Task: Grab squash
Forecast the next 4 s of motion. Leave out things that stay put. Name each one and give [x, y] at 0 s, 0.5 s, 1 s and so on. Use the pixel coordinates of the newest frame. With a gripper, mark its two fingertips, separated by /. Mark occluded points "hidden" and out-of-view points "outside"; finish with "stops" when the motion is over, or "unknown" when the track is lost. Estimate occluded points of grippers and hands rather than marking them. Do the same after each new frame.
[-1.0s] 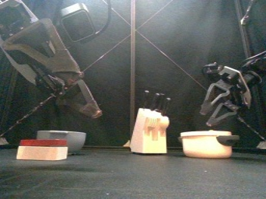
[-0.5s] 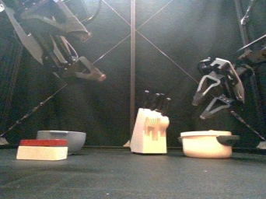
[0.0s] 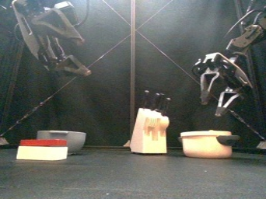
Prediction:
left gripper: [83, 42]/[90, 73] [76, 43]/[86, 72] [72, 46]/[83, 73] [70, 50]/[80, 76] [68, 52]/[79, 78] [66, 54]/[77, 80] [65, 56]/[76, 81] stops
right gripper: [205, 103]/[218, 115] [202, 101]/[217, 114] [202, 104]/[220, 115] [204, 111]/[222, 120] [202, 120]/[219, 126] [201, 129]/[217, 131] [206, 134]/[219, 135] [207, 137]/[218, 138] [208, 139]/[216, 140]

